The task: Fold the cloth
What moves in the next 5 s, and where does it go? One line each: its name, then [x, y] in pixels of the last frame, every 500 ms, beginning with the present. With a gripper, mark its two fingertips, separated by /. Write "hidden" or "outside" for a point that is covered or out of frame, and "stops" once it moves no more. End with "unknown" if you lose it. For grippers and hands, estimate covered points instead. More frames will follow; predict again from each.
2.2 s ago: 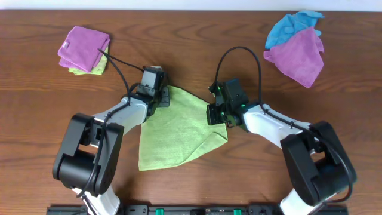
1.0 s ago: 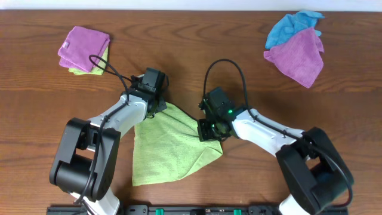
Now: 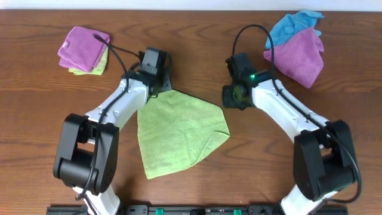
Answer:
light green cloth: [178, 130] [178, 130] [179, 128] [185, 118] [190, 108] [195, 100] stops
robot's left gripper: [160, 82]/[162, 81] [145, 87]/[145, 87] [120, 87]/[120, 87] [129, 89]/[129, 88] [142, 92]/[149, 91] [151, 121]/[158, 119] [153, 132]/[159, 130] [153, 126]/[160, 124] [155, 125]/[158, 124] stops
robot's right gripper: [232, 101]/[232, 101] [204, 91]/[204, 91] [181, 112]/[181, 112] [198, 90]/[198, 90] [199, 86]/[205, 86] [216, 107]/[229, 105] [226, 121]/[239, 118] [226, 115]/[241, 110] [222, 121]/[238, 115] [218, 125]/[232, 119] [221, 125]/[221, 125]

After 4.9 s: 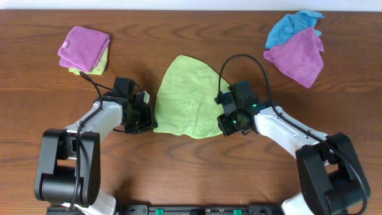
light green cloth: [193, 101] [196, 102] [204, 103] [213, 114] [213, 114] [213, 114] [213, 114] [213, 114] [213, 114] [212, 112] [205, 100]
robot's left gripper: [155, 125]/[158, 124] [156, 128]/[157, 128] [151, 92]/[151, 92] [155, 104]/[162, 104] [175, 145]/[181, 143] [173, 147]/[182, 151] [185, 150]/[194, 155] [190, 149]/[200, 154] [188, 148]/[198, 153] [188, 147]/[188, 148] [161, 95]/[161, 95]
robot's right gripper: [220, 126]/[222, 124] [219, 120]/[219, 120] [223, 98]/[223, 98] [226, 97]/[226, 97] [226, 96]/[226, 96] [228, 95]/[228, 95] [228, 95]/[228, 95] [229, 95]/[229, 95] [229, 95]/[229, 95] [229, 95]/[229, 95] [223, 82]/[223, 82]

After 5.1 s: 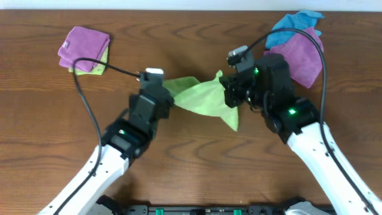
light green cloth: [203, 97] [186, 76] [193, 33] [189, 40] [186, 55] [185, 83] [184, 96] stops
robot's left gripper: [154, 86]/[155, 87] [145, 60]/[146, 60] [149, 25]/[149, 25] [149, 30]/[150, 30] [144, 41]/[144, 41] [139, 98]/[150, 99] [143, 81]/[155, 82] [153, 73]/[158, 74] [155, 76]/[160, 76] [155, 76]/[157, 76] [155, 73]/[155, 73]
robot's right gripper: [220, 76]/[220, 76] [219, 52]/[219, 52] [233, 11]/[233, 11] [230, 22]/[230, 22] [225, 27]/[225, 27] [215, 84]/[227, 83] [207, 71]/[225, 69] [207, 76]/[207, 76] [196, 76]/[196, 76] [187, 92]/[187, 92] [184, 100]/[184, 100]

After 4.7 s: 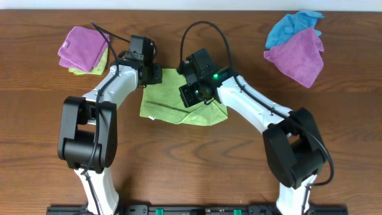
light green cloth: [184, 96] [184, 96] [184, 96] [183, 103] [182, 105] [182, 107] stops
robot's right gripper: [183, 97]/[183, 97] [185, 100]/[185, 100] [190, 109]/[190, 109] [187, 143]/[187, 143] [190, 126]/[190, 126] [210, 115]/[210, 115] [215, 141]/[215, 141] [210, 139]/[210, 139] [226, 144]/[226, 144] [203, 125]/[203, 125] [204, 138]/[204, 138]

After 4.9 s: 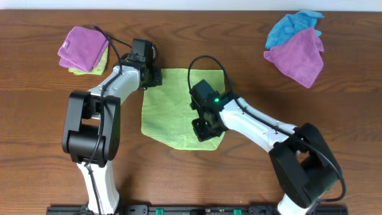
light green cloth: [184, 108] [184, 108] [189, 105] [193, 101] [194, 99] stops
robot's left gripper: [155, 78]/[155, 78] [155, 78]/[155, 78] [155, 78]/[155, 78] [154, 78]/[155, 78] [154, 78]/[155, 78] [154, 78]/[155, 78] [154, 79]/[155, 79] [148, 72]/[160, 71] [154, 111]/[162, 110] [157, 132]/[166, 130] [159, 135]/[169, 133]
robot's right gripper: [203, 136]/[203, 136] [210, 145]/[210, 145] [222, 139]/[222, 139] [230, 130]/[230, 130] [232, 120]/[232, 120] [243, 116]/[243, 116] [251, 116]/[251, 116] [251, 102]/[251, 102] [244, 100]/[244, 100] stops

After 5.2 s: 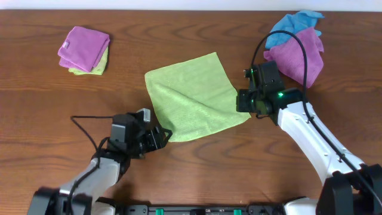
light green cloth: [195, 99] [195, 99] [196, 100] [195, 101] [195, 101] [194, 100] [189, 104] [186, 106] stops
robot's left gripper: [163, 134]/[172, 132] [173, 133]/[181, 132] [179, 144]/[185, 142] [180, 149]/[185, 147] [180, 150]/[180, 150] [176, 148]/[176, 148] [160, 143]/[160, 143] [149, 148]/[149, 148] [152, 145]/[152, 145] stops
robot's right gripper: [242, 100]/[242, 100] [242, 100]/[242, 100] [242, 100]/[242, 100] [242, 100]/[242, 100] [242, 100]/[242, 100] [242, 99]/[242, 99] [241, 98]/[241, 98] [238, 115]/[239, 115] [229, 135]/[234, 134] [222, 136]/[228, 131] [224, 133]/[233, 130]

